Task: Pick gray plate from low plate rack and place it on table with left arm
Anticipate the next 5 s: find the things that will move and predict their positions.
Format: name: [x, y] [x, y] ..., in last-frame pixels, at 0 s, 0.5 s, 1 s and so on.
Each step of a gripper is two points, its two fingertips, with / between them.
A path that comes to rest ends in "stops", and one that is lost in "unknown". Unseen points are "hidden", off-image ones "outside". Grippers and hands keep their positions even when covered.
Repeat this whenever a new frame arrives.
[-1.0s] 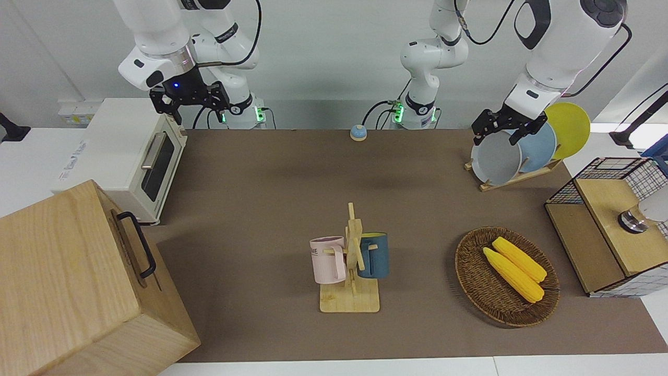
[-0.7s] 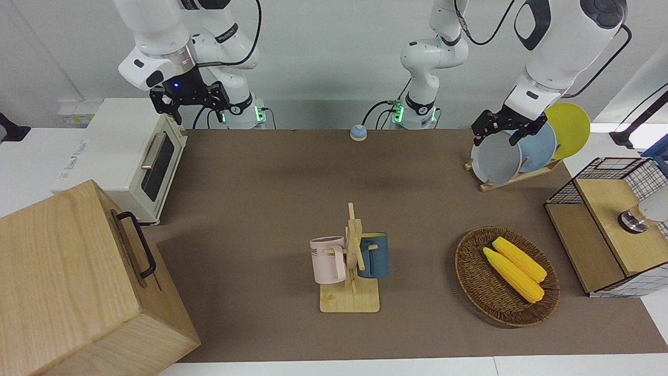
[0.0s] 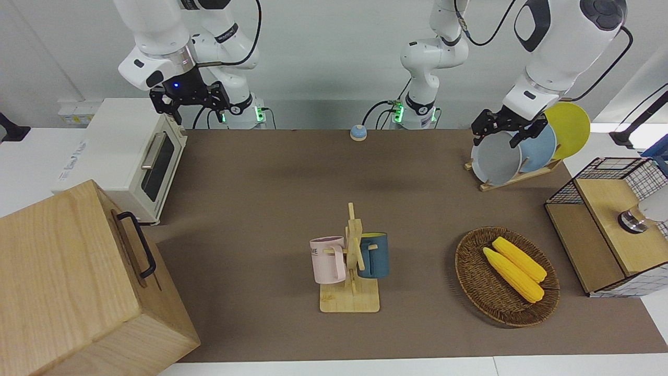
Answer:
robot's left gripper: [477, 143]/[511, 145] [479, 140]/[512, 142] [472, 132]/[505, 133] [468, 130]/[499, 130] [492, 130]/[521, 127] [507, 131]/[536, 125] [510, 138]/[537, 130] [504, 146]/[530, 138] [506, 148]/[521, 142] [510, 147]/[513, 146] [518, 135]/[522, 134]

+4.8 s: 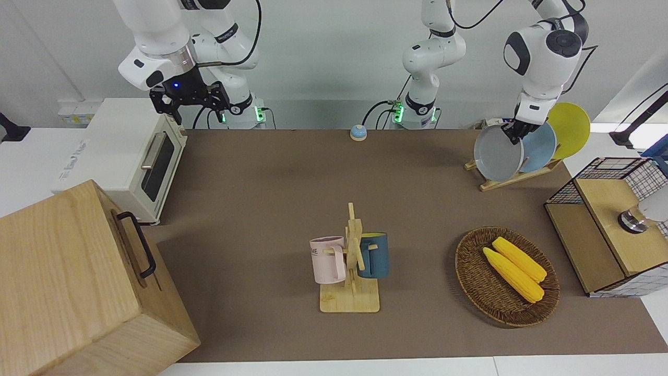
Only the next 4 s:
gray plate: [499, 154] [507, 138] [489, 142] [463, 149] [435, 154] [428, 156] [425, 167] [421, 178] [421, 181]
robot's left gripper: [512, 144]/[516, 142] [523, 124]/[527, 123] [507, 131]/[511, 130] [477, 142]/[481, 142] [453, 150]/[456, 151] [449, 160]/[451, 162] [444, 170]/[446, 171] [439, 170]/[450, 175] [443, 169]/[459, 176]

